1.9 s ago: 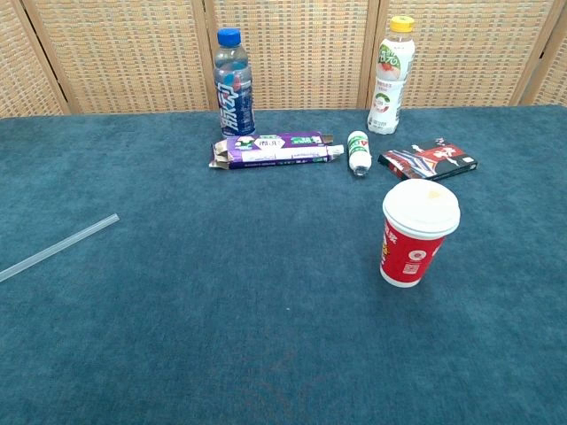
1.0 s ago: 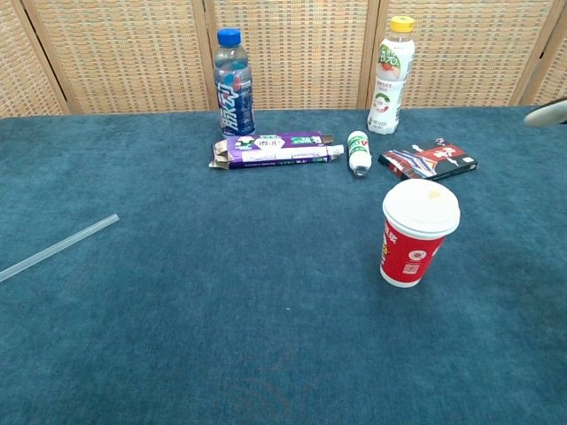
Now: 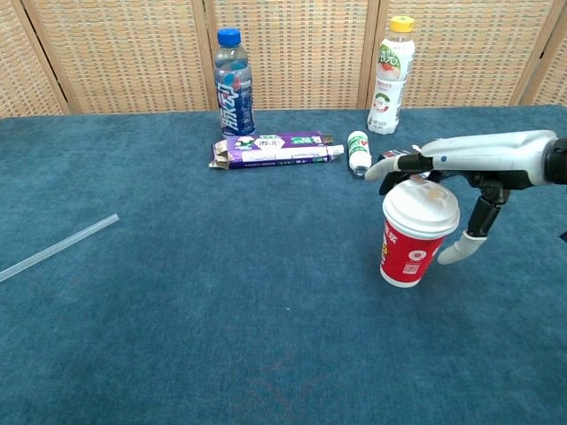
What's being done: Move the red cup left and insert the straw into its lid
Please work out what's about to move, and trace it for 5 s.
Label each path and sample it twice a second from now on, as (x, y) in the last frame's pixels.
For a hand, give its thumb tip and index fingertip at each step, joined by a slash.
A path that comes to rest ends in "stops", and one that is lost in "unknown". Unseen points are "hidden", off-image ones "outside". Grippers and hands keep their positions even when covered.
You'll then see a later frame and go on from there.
red paper cup with white lid: (415, 232) (408, 227) (330, 166) (189, 210) (180, 259) (187, 270) stops
right robot hand: (439, 260)/(366, 177) (415, 245)/(371, 197) (340, 184)/(288, 137) (195, 235)/(139, 183) (183, 290)/(135, 236) (217, 288)/(138, 219) (289, 199)/(195, 121) (447, 48)/(375, 19) outside outside outside
left robot hand: outside outside outside outside outside outside outside outside outside (13, 203)/(29, 143) (67, 214)/(67, 181)

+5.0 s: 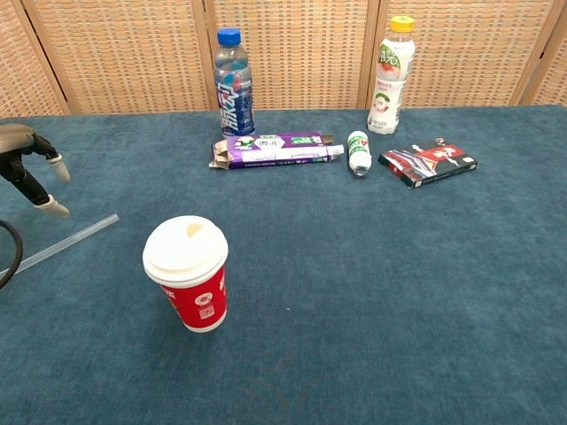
clear plastic straw: (58, 248) (58, 248) (58, 248) (65, 267) stops
left robot hand: (67, 214)/(67, 181) (93, 240)/(89, 213) (106, 240)/(105, 218) (128, 261)/(131, 233) (122, 251)/(126, 222) (122, 279)/(127, 247) (125, 277)/(132, 245) (122, 272)/(128, 239) (125, 271)/(126, 253) stops

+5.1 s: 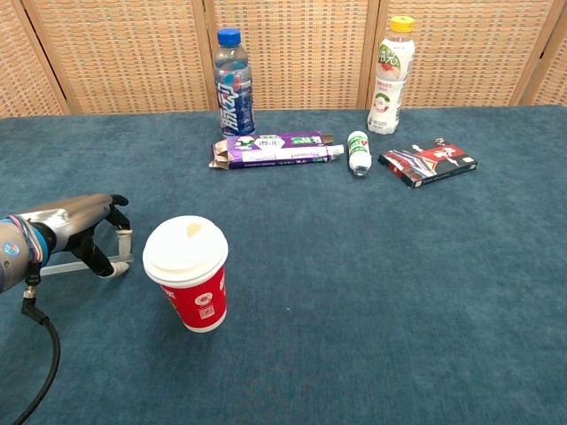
clear plastic straw: (60, 268) (59, 244) (110, 174) (149, 108) (158, 102) (156, 123) (170, 130) (180, 134) (180, 151) (183, 202) (187, 227)
left robot hand: (127, 267)/(125, 258) (124, 234)/(121, 225) (150, 143)/(145, 134) (147, 36)/(143, 34) (147, 10)/(142, 1) (154, 34)/(150, 22) (171, 45)/(166, 31) (186, 50)/(180, 36) (186, 73)/(179, 59) (191, 135)/(184, 122) (196, 169)/(197, 143)

